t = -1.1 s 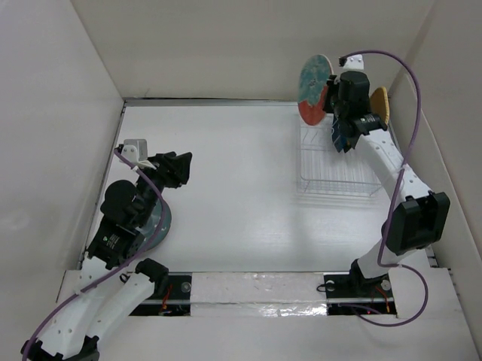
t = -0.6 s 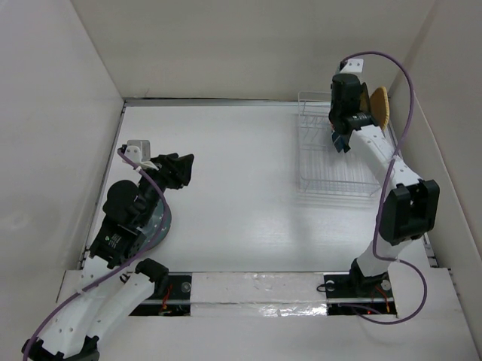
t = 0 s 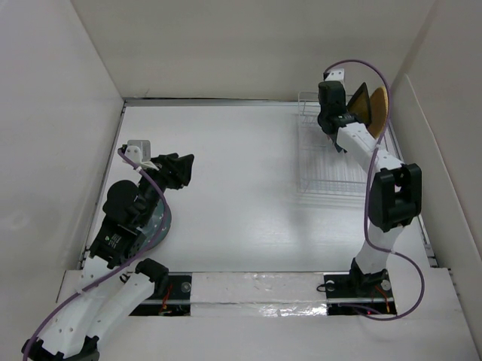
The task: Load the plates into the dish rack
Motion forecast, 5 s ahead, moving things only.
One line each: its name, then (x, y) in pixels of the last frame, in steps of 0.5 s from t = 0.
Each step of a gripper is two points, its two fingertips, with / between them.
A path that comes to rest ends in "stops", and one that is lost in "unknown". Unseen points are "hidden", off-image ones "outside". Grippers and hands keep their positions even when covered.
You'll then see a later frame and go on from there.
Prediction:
dark teal round plate: (142, 222) (142, 222) (142, 222) (142, 222) (141, 222) (140, 222) (170, 194) (247, 114) (312, 80) (318, 97) (314, 110)
robot's left gripper: (179, 153)/(192, 154) (179, 153)/(192, 154) (179, 153)/(192, 154) (176, 153)/(178, 153) (164, 154)/(173, 154) (166, 154)/(176, 155) (166, 154)/(175, 155) (167, 154)/(178, 155) (174, 153)/(184, 154) stops
robot's right gripper: (337, 110)/(340, 110) (333, 119)/(336, 119) (334, 101)/(352, 105) (245, 121)/(245, 121) (179, 199)/(191, 193) (157, 214)/(167, 211) (162, 218)/(162, 218) (230, 139)/(230, 139) (340, 79)/(341, 79) (334, 99)/(334, 99) (329, 108)/(329, 108)

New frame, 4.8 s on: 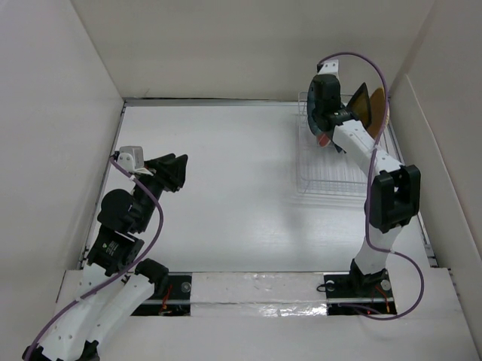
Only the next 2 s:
dark teal round plate: (316, 107) (311, 116) stops
robot's left gripper: (175, 153)/(186, 154) (176, 153)/(187, 154) (179, 154)/(191, 155) (181, 155)/(196, 156) (182, 155)/(197, 158)
robot's right gripper: (332, 101)/(333, 101) (327, 112)/(327, 112) (320, 114)/(324, 114) (314, 99)/(340, 103) (289, 111)/(314, 107)

